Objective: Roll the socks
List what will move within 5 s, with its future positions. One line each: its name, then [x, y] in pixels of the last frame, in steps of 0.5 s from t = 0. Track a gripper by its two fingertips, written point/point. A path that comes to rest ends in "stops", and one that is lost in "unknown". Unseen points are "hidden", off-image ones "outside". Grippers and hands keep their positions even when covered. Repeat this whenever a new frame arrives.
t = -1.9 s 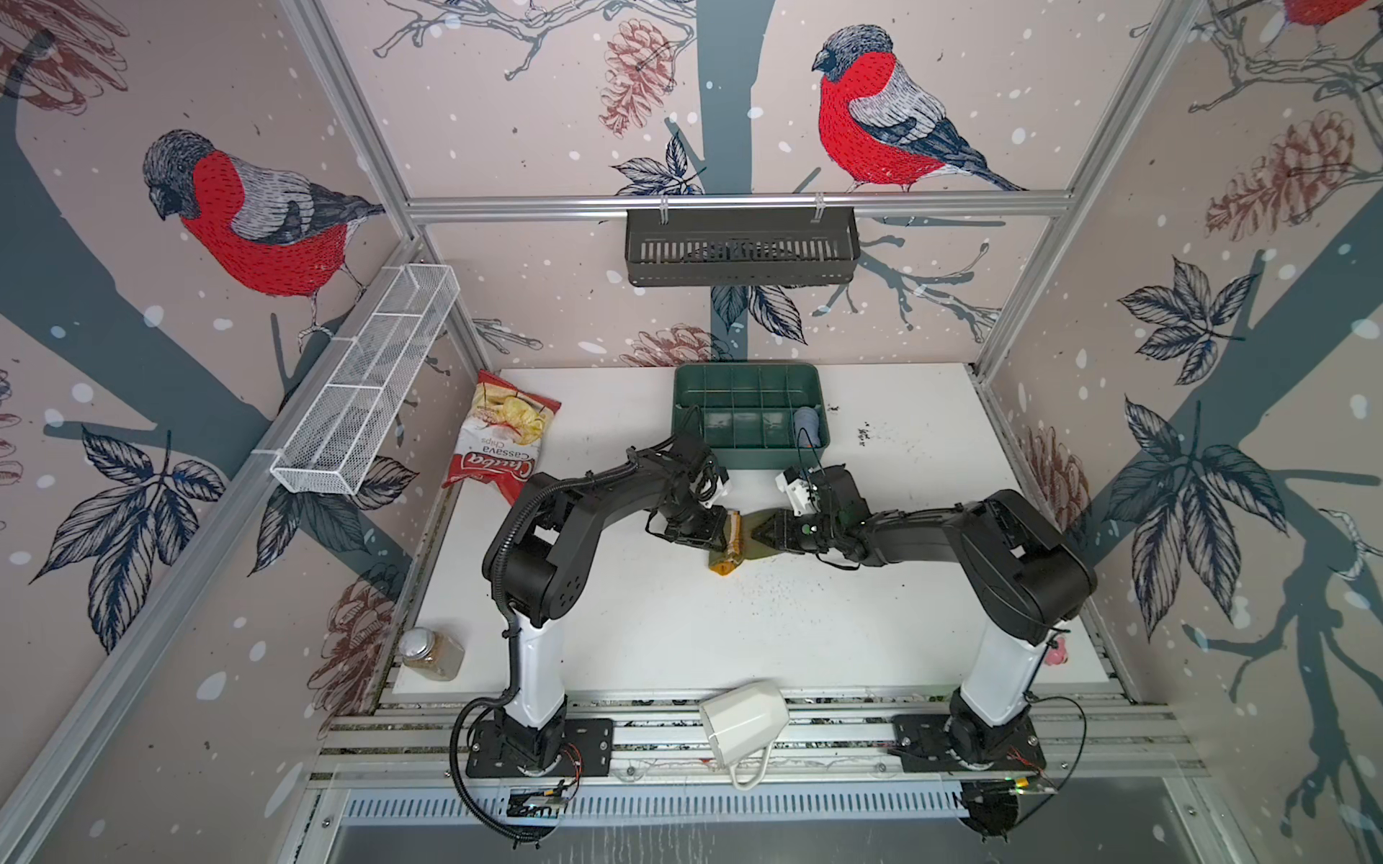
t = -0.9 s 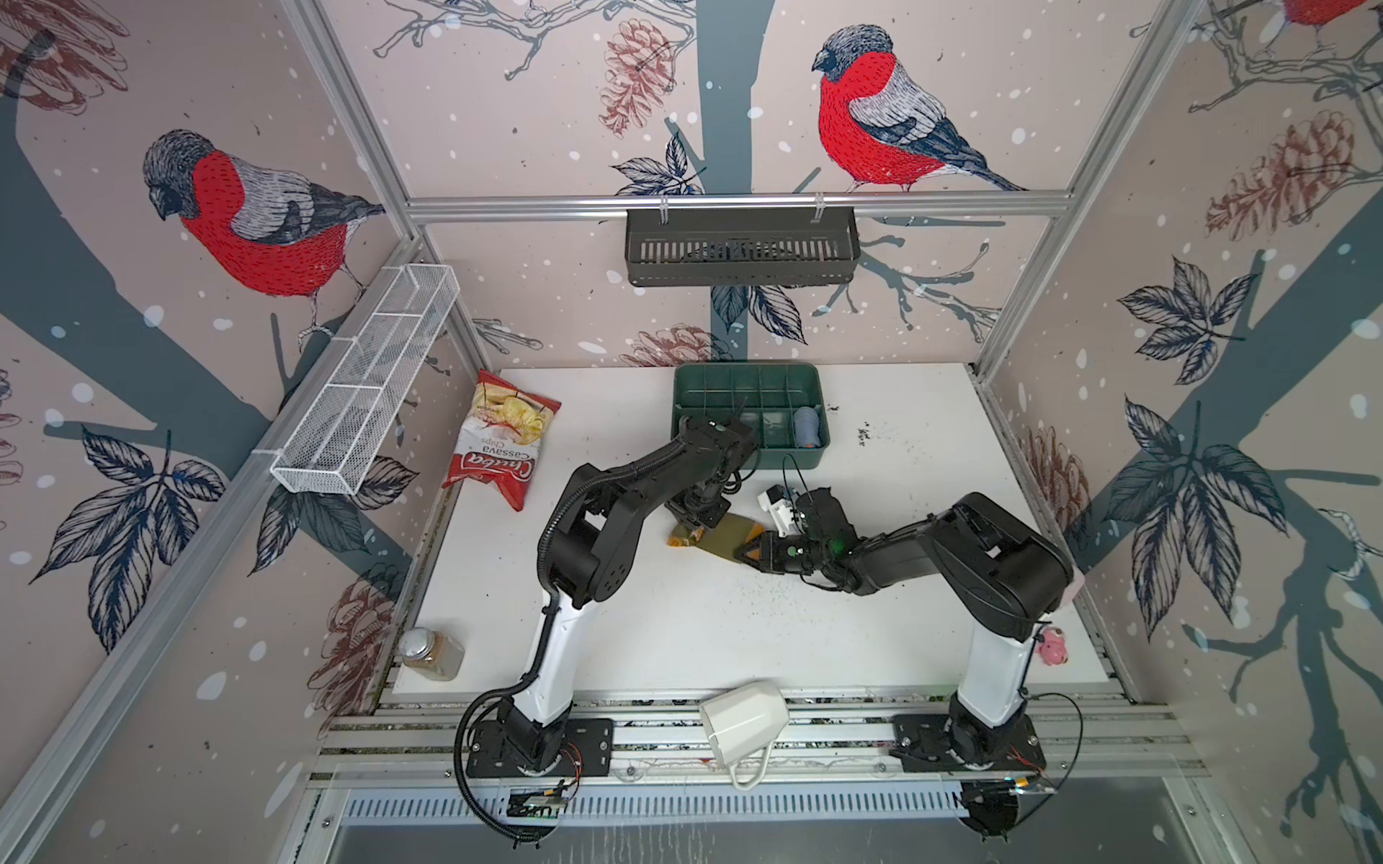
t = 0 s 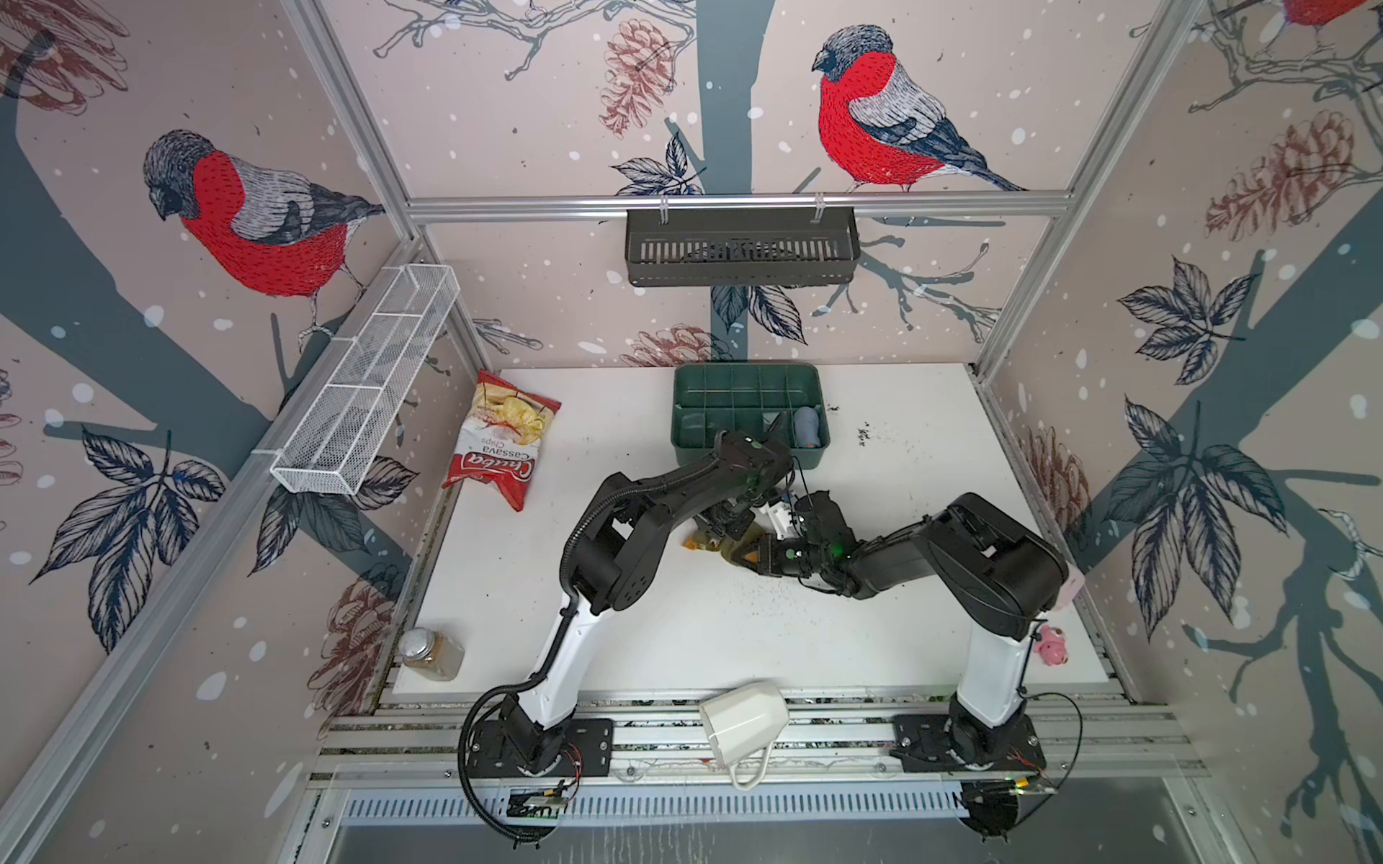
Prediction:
robot's right gripper: [733, 559]/[736, 559] [743, 557]/[750, 559] [742, 547]/[745, 547] [731, 536]/[733, 537] [733, 534]/[734, 535] stops

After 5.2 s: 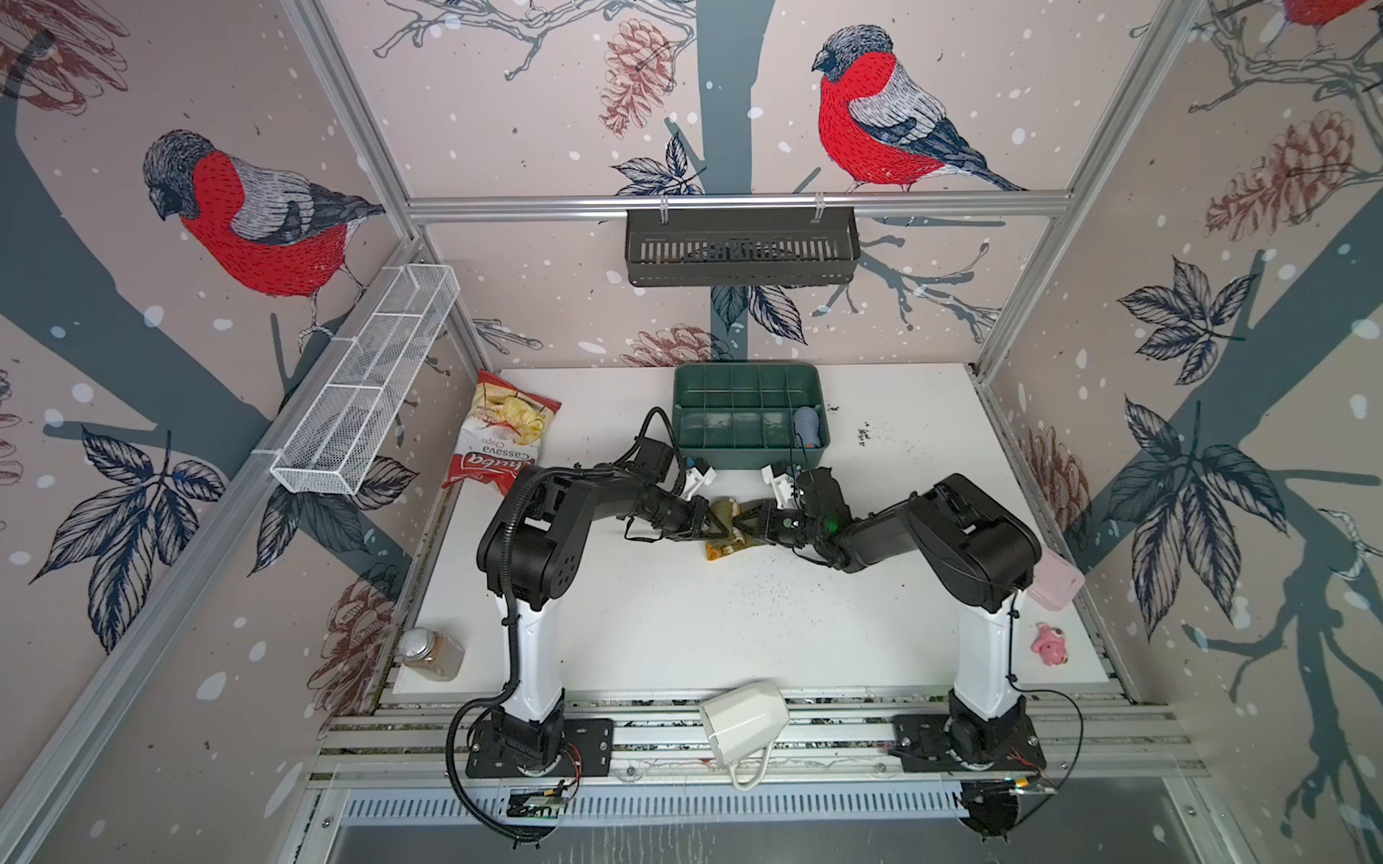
robot's left gripper: [723, 534]/[726, 534] [717, 526]/[722, 526] [702, 518]/[707, 520] [699, 515]/[704, 518] [697, 513]/[702, 516] [697, 512]/[701, 515] [708, 523]/[712, 528] [712, 531]/[716, 535] stops
robot's right gripper: [733, 524]/[734, 524] [751, 515]/[758, 518] [781, 508]/[793, 512] [768, 512]/[779, 516] [759, 511]/[763, 513] [765, 536]/[766, 536] [759, 559]/[760, 559] [761, 553]/[772, 556] [771, 526]/[773, 526] [754, 527]/[754, 527] [744, 527]/[744, 528]

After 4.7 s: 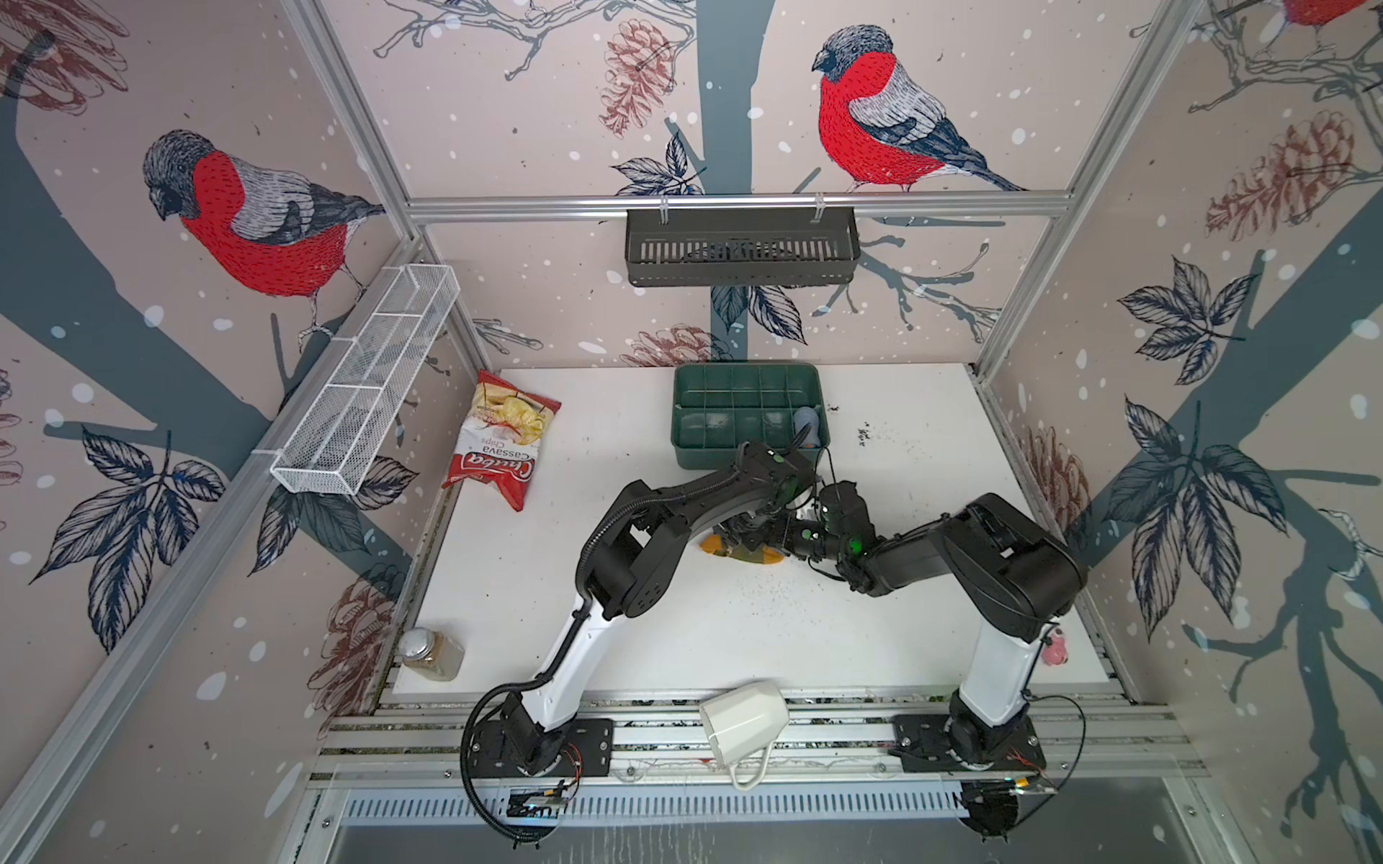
robot's right gripper: [746, 527]/[747, 527] [744, 525]/[744, 525] [749, 524]/[749, 524] [755, 524]/[757, 525] [770, 538]/[772, 540] [767, 541]/[768, 542] [764, 542]/[765, 543] [757, 523]/[762, 526] [746, 508]/[751, 512] [738, 506]/[739, 507] [728, 504]/[729, 505]

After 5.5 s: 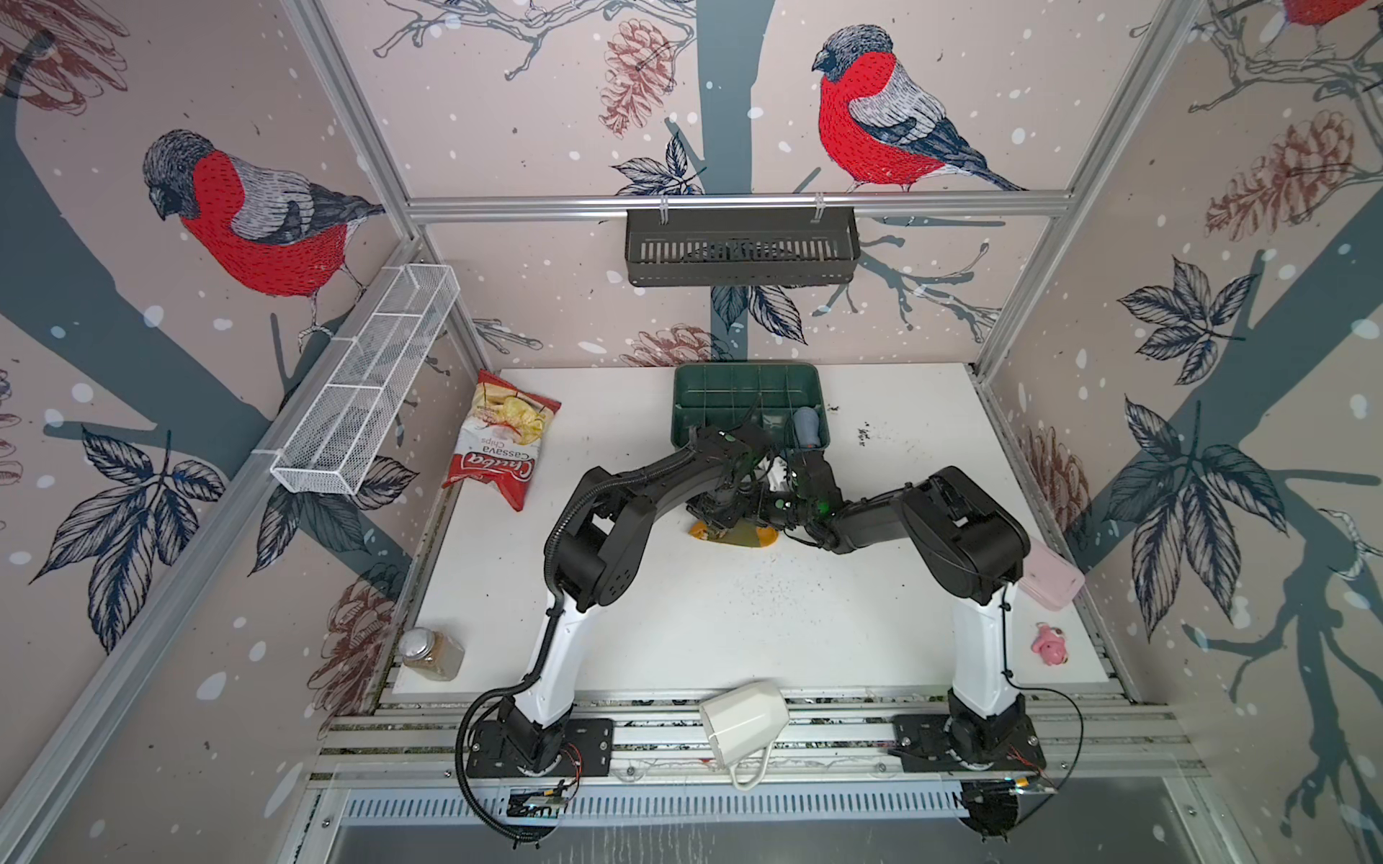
robot's left gripper: [707, 520]/[720, 529] [716, 523]/[732, 531] [699, 516]/[715, 520] [695, 513]/[712, 510] [703, 520]/[717, 515] [713, 520]/[723, 516] [720, 513]/[722, 513] [721, 521]/[724, 522] [710, 524]/[713, 527] [719, 535]/[721, 538] [728, 540]/[731, 543]
robot's right gripper: [724, 505]/[725, 505] [725, 506]/[725, 506] [730, 505]/[730, 505] [730, 505]/[730, 506] [729, 505]/[729, 505] [727, 505]/[727, 505] [731, 505]/[732, 505] [745, 509]/[754, 512] [759, 528]/[764, 530] [751, 535]/[754, 537] [743, 530]/[744, 532]

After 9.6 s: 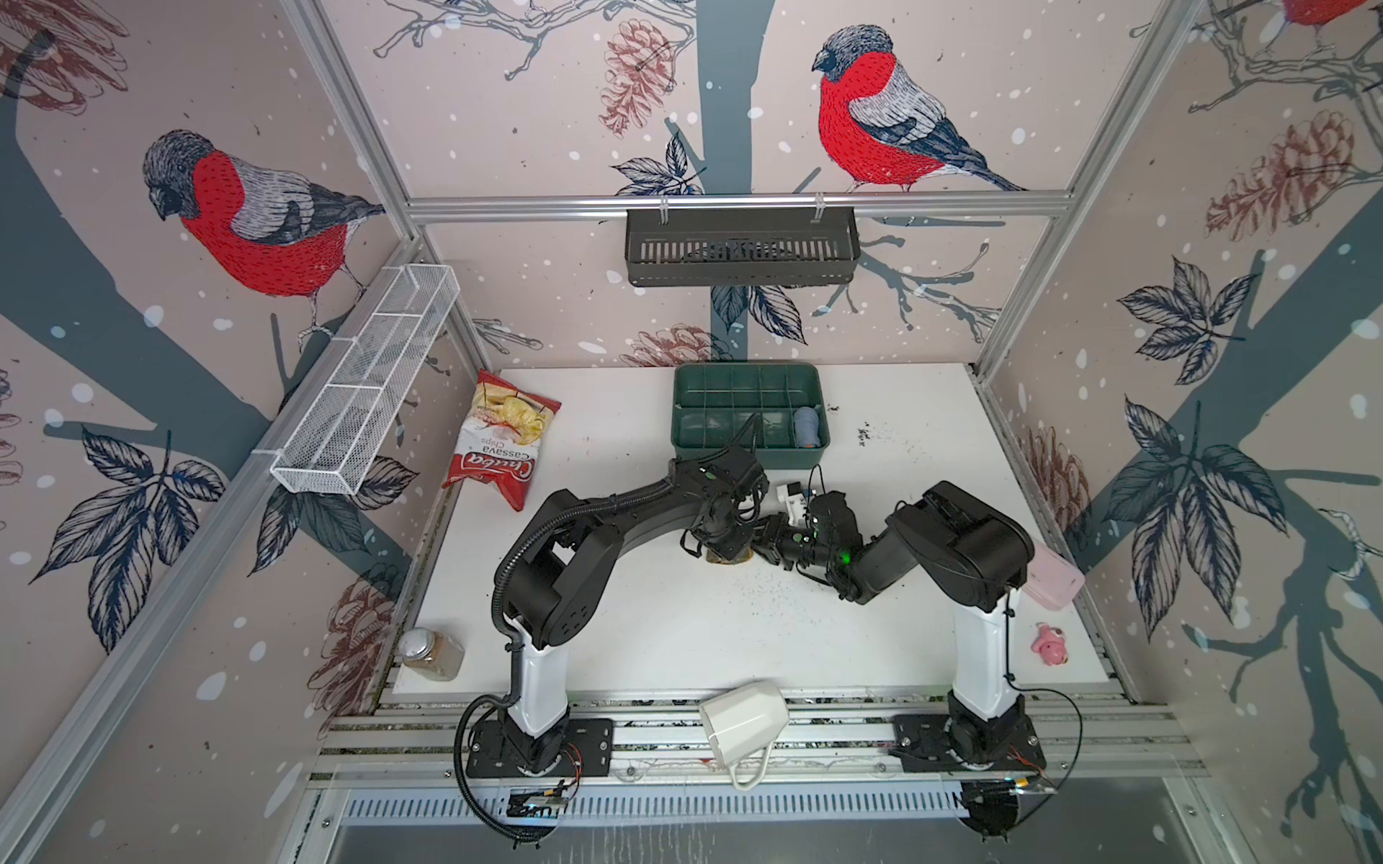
robot's left gripper: [730, 550]/[736, 554] [728, 547]/[740, 553] [702, 532]/[718, 532] [701, 538]/[715, 534] [709, 540]/[721, 536] [714, 542]/[723, 538] [717, 537]/[722, 533] [719, 531]/[721, 530] [720, 526]/[724, 526] stops
robot's right gripper: [734, 531]/[737, 536] [736, 533]/[739, 535] [737, 535]/[739, 537] [736, 536]/[738, 538] [734, 535]/[736, 537] [729, 532]/[731, 534] [725, 531]/[726, 533] [726, 527]/[728, 529] [735, 526]/[745, 534] [762, 525]/[768, 528] [742, 523]/[746, 525]

